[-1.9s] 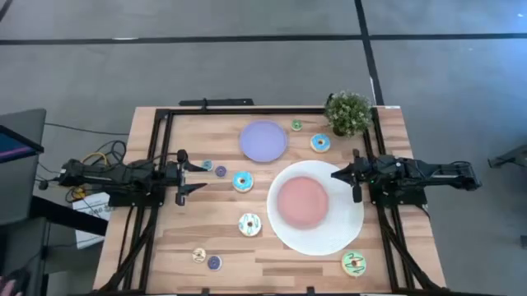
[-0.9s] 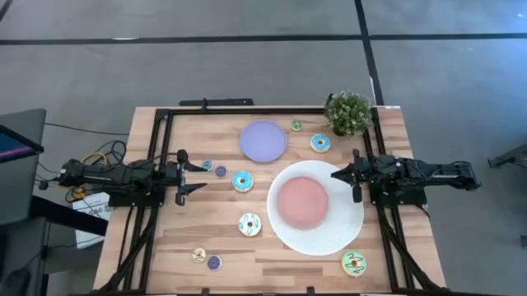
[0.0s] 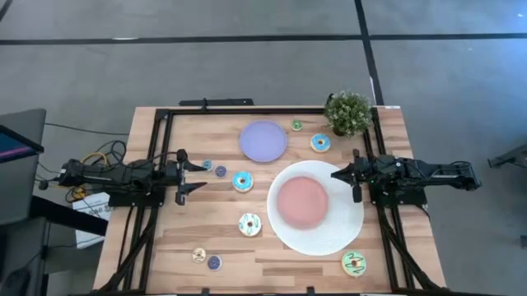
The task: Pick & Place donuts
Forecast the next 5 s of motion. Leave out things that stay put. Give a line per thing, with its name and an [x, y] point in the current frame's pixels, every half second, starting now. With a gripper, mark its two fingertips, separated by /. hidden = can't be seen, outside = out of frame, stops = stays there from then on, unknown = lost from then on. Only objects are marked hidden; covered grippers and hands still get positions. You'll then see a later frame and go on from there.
robot's left gripper: [208, 170]/[207, 183] [208, 172]/[207, 184] [208, 172]/[207, 183] [208, 170]/[207, 181] [207, 168]/[207, 179] [201, 151]/[204, 162] [199, 165]/[201, 177] [202, 165]/[204, 177] [206, 161]/[207, 173] stops

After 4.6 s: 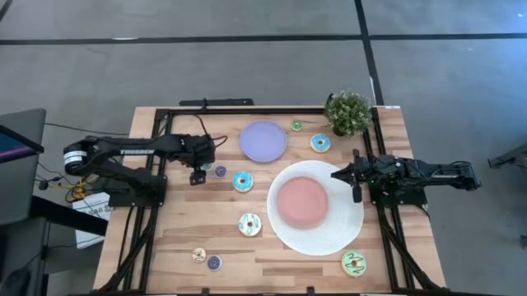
small blue donut: [207, 165] [207, 165] [207, 165] [207, 165] [207, 165] [207, 165] hidden [253, 136] stops
robot's left gripper: [203, 158]/[205, 172] [206, 160]/[207, 173] [208, 160]/[209, 173] [207, 160]/[208, 173] [206, 162]/[207, 172] [206, 162]/[207, 171] [221, 143]/[224, 152] [252, 132]/[253, 141] stops

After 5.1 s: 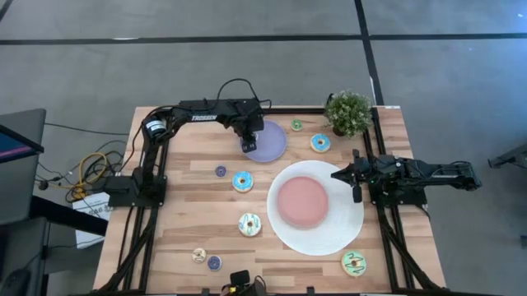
robot's left gripper: [251, 134]/[253, 142] [251, 134]/[253, 141] [251, 131]/[253, 143] [250, 121]/[254, 134] [230, 132]/[235, 144] [205, 134]/[213, 146] [205, 140]/[212, 152] [205, 148]/[212, 161] [204, 149]/[211, 162] [208, 155]/[214, 168] [208, 155]/[214, 169]
robot's right gripper: [331, 176]/[331, 176] [331, 176]/[331, 176] [331, 176]/[331, 176] [331, 176]/[331, 176] [331, 176]/[331, 176] [331, 176]/[331, 176] [331, 176]/[331, 176] [330, 171]/[330, 171] [331, 167]/[331, 167] [331, 163]/[331, 162] [317, 163]/[319, 155]

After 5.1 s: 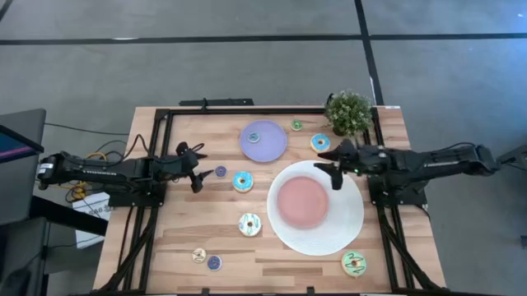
robot's right gripper: [314, 164]/[317, 156] [330, 198]/[335, 193] [345, 242]/[353, 237] [352, 260]/[361, 256] [355, 262]/[362, 258] [357, 262]/[366, 258] [356, 261]/[368, 256] [357, 261]/[368, 253] [356, 263]/[366, 254] [355, 264]/[364, 256] [355, 264]/[361, 259]

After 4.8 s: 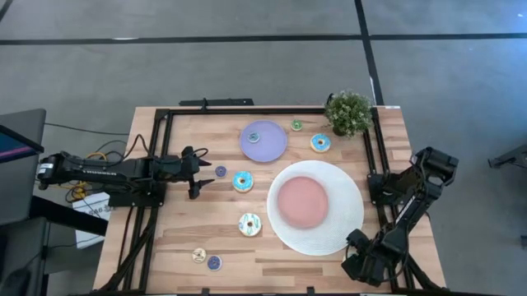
large green donut: [353, 262] [349, 260] [311, 204] [309, 196] stops
robot's right gripper: [355, 263]/[362, 258] [349, 256]/[353, 253] [309, 200]/[313, 195] [319, 199]/[325, 192] [317, 201]/[323, 193] [325, 208]/[329, 201] [328, 188]/[328, 187] [325, 179]/[325, 179] [315, 187]/[315, 187] stops

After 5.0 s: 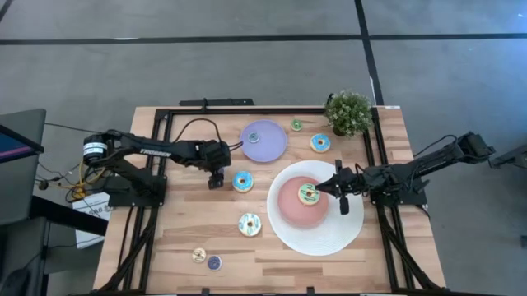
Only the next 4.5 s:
small purple donut: [221, 171] [220, 171] hidden hidden hidden hidden [255, 149] stops
robot's left gripper: [221, 161]/[224, 175] [219, 164]/[221, 177] [219, 165]/[221, 176] [223, 157]/[225, 167] [253, 144]/[254, 155] [256, 143]/[258, 153] [255, 143]/[258, 153] [253, 143]/[256, 152] [252, 141]/[256, 156] [251, 131]/[256, 148]

